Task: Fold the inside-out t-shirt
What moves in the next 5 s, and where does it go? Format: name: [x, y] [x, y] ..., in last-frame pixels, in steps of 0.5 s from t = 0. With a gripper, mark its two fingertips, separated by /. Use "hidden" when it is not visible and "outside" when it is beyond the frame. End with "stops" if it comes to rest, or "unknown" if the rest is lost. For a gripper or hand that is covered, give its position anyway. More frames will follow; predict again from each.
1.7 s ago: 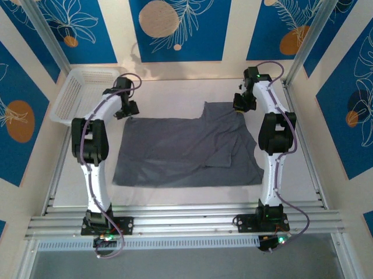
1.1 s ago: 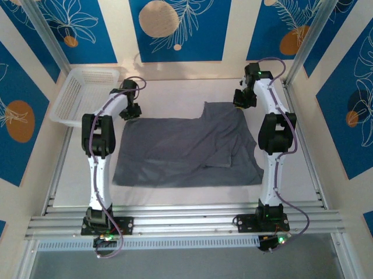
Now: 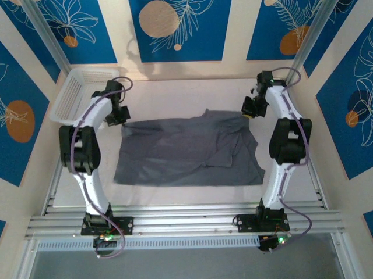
dark gray t-shirt: [191, 151] [191, 155] [191, 159] [191, 160] stops
robot's left gripper: [122, 123]/[122, 123] [120, 133]/[120, 133] [116, 149]/[123, 147] [120, 136]/[130, 132] [127, 139]/[136, 135] [127, 143]/[137, 139] [125, 145]/[135, 141] [128, 147]/[138, 143] [134, 147]/[144, 144] [133, 148]/[143, 145] [141, 149]/[141, 149]
robot's right gripper: [245, 115]/[246, 115] [249, 121]/[249, 121] [238, 153]/[244, 156] [242, 119]/[253, 125] [237, 126]/[245, 130] [236, 131]/[237, 131] [241, 127]/[241, 127] [230, 145]/[242, 151] [219, 145]/[224, 148] [204, 170]/[210, 173] [229, 159]/[229, 159]

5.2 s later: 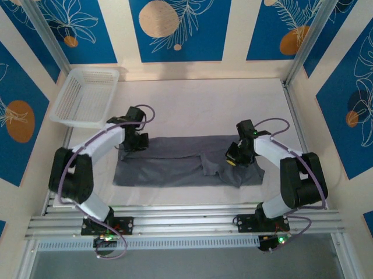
dark gray t-shirt: [189, 161] [184, 156] [179, 151] [174, 146] [174, 146] [174, 146] [176, 147] stops
robot's left gripper: [143, 148]/[143, 148] [154, 134]/[154, 134] [182, 105]/[182, 104] [168, 91]/[178, 89] [136, 147]/[152, 139] [143, 182]/[154, 175] [152, 186]/[161, 180] [157, 183]/[167, 177] [153, 185]/[160, 181] [163, 178]/[166, 176] [164, 179]/[166, 178]
robot's right gripper: [230, 161]/[230, 161] [227, 161]/[227, 161] [189, 167]/[189, 167] [176, 148]/[181, 149] [204, 174]/[217, 179] [205, 178]/[205, 178] [208, 179]/[209, 179] stops

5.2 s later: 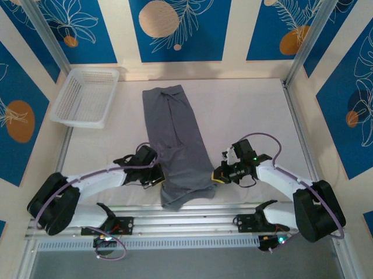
dark gray t-shirt: [178, 149] [178, 151] [173, 132] [171, 123] [171, 120] [171, 120] [174, 129] [176, 139] stops
robot's left gripper: [163, 180]/[163, 180] [159, 183]/[159, 183] [159, 142]/[159, 142] [151, 120]/[151, 120] [146, 118]/[153, 113] [149, 145]/[155, 140] [156, 146]/[156, 146] [154, 160]/[160, 156] [159, 159]/[168, 153] [167, 150]/[167, 150] [163, 125]/[165, 123]
robot's right gripper: [213, 178]/[213, 178] [215, 179]/[215, 179] [199, 133]/[199, 133] [187, 105]/[188, 105] [186, 93]/[195, 97] [199, 132]/[208, 135] [198, 139]/[198, 139] [202, 150]/[209, 154] [206, 131]/[211, 135] [199, 135]/[200, 135] [193, 114]/[195, 115]

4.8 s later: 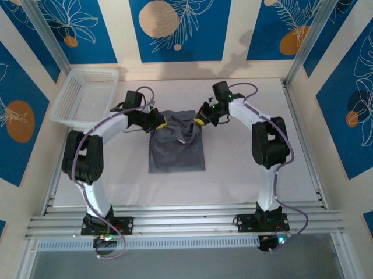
dark gray t-shirt: [177, 142] [177, 142] [177, 142] [177, 142] [177, 142] [177, 142] [177, 142] [173, 126] [167, 107] [162, 95] [163, 112]
robot's left gripper: [166, 124]/[166, 124] [158, 119]/[160, 117] [145, 117]/[147, 114] [147, 121]/[157, 116] [151, 120]/[159, 118] [156, 119]/[160, 119] [159, 119]/[160, 119] [161, 120]/[162, 120] [159, 109]/[160, 109] [144, 98]/[144, 98] [143, 159]/[143, 159]
robot's right gripper: [196, 121]/[196, 121] [196, 108]/[201, 113] [201, 123]/[204, 126] [190, 117]/[194, 119] [195, 113]/[203, 117] [200, 116]/[208, 119] [197, 118]/[207, 122] [190, 119]/[193, 120] [189, 102]/[189, 102] [179, 107]/[180, 107] [190, 150]/[190, 150]

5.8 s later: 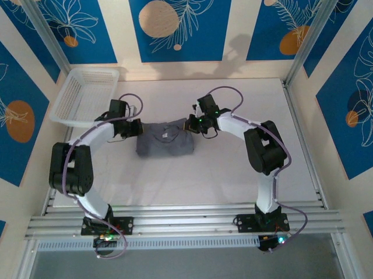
dark gray t-shirt: [165, 138] [166, 139] [166, 139] [183, 137] [220, 135] [240, 136] [244, 129] [262, 107] [265, 107] [267, 100] [269, 94]
robot's left gripper: [141, 130]/[141, 130] [139, 126]/[145, 125] [133, 134]/[143, 129] [145, 142]/[152, 136] [212, 135]/[221, 130] [193, 118]/[206, 116] [159, 135]/[174, 135] [148, 138]/[164, 137] [146, 141]/[162, 140] [132, 137]/[151, 137] [103, 140]/[126, 140]
robot's right gripper: [186, 128]/[186, 128] [188, 128]/[196, 130] [174, 143]/[182, 144] [205, 132]/[212, 138] [227, 140]/[231, 152] [234, 144]/[236, 157] [235, 136]/[235, 138] [254, 114]/[255, 115] [259, 114]/[264, 122] [263, 97]/[268, 103] [254, 104]/[265, 111]

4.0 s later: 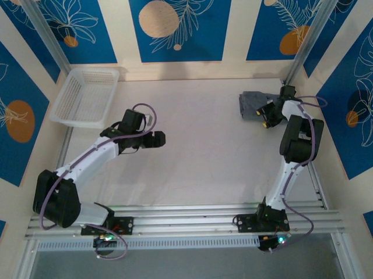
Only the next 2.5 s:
dark gray t-shirt: [265, 107] [267, 99] [269, 94] stops
robot's left gripper: [146, 141]/[162, 140] [133, 137]/[151, 137] [103, 140]/[127, 140] [101, 153]/[122, 154] [112, 131]/[131, 134] [114, 133]/[133, 135]
robot's right gripper: [259, 114]/[263, 122] [263, 98]/[268, 103] [254, 104]/[265, 111] [241, 146]/[259, 149] [234, 132]/[253, 132] [233, 130]/[251, 128]

